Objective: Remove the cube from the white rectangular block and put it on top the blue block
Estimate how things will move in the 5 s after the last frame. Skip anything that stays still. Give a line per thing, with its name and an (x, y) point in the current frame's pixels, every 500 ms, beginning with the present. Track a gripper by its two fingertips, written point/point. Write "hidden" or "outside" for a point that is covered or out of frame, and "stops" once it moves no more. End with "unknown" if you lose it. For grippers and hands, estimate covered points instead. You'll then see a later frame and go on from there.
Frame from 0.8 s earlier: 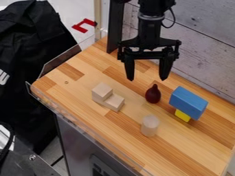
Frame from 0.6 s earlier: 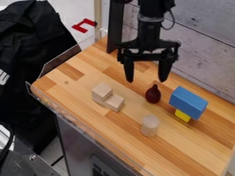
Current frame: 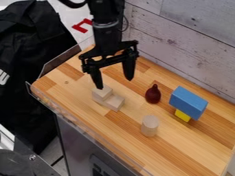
light wooden cube: (102, 92) (102, 92) (102, 92) (102, 92) (102, 91) (103, 91) (109, 82) (170, 62) (194, 69) (202, 81) (200, 93)
black robot gripper: (100, 89)/(130, 80) (99, 91)/(124, 80) (99, 93)/(122, 81) (99, 95)/(120, 82) (99, 96)/(118, 85) (99, 97)/(115, 87) (105, 89)/(118, 80) (163, 71)/(180, 61) (188, 79)/(205, 69) (196, 91)/(213, 82) (195, 103)/(211, 93)

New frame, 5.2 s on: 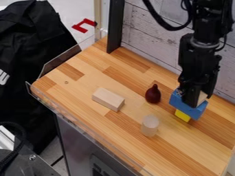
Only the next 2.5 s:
light wooden cube: (196, 97) (195, 98) (194, 97) (191, 97) stops
black robot gripper: (191, 107)/(206, 97) (190, 108)/(205, 98) (190, 106)/(206, 96) (187, 105)/(204, 93) (187, 100)/(206, 87) (188, 83)/(212, 72)

